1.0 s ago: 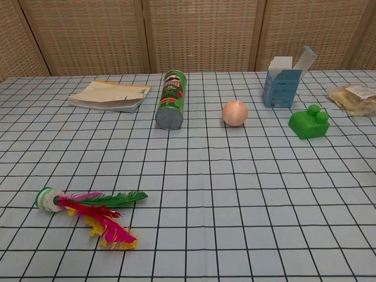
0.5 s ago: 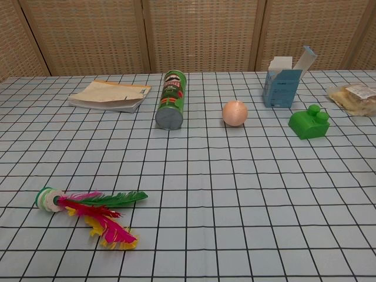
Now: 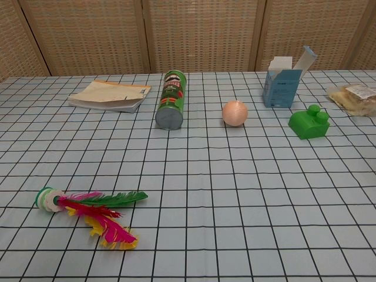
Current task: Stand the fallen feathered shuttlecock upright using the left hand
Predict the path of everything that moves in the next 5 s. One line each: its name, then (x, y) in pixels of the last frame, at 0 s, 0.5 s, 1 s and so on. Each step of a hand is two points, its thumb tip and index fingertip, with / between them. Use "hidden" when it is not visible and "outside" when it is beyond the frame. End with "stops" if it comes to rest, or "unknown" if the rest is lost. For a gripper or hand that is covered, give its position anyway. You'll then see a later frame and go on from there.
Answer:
colorful feathered shuttlecock: (91, 213) (91, 213) (91, 213) (91, 213) (91, 213) (91, 213) (91, 213) (91, 213) (91, 212) (80, 181) (79, 151)
left robot hand: outside outside outside (22, 207)/(48, 176) (74, 227)/(96, 202) (93, 240)/(115, 218) (100, 243)/(119, 223) (110, 236)/(120, 229) (113, 227)/(116, 225) (92, 168)/(97, 163) (75, 132)/(82, 118)

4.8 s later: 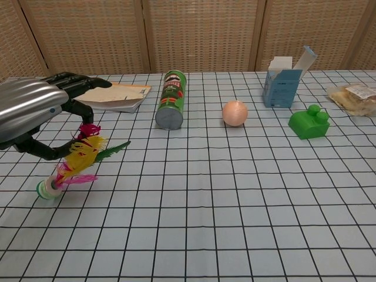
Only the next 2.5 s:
colorful feathered shuttlecock: (76, 162) (83, 134) (84, 132) (96, 127) (103, 123) (88, 122)
left robot hand: (80, 142)/(86, 130) (68, 118)/(76, 99) (67, 117)/(76, 96) (76, 125)/(83, 95) (78, 131)/(87, 89) (57, 131)/(78, 71)

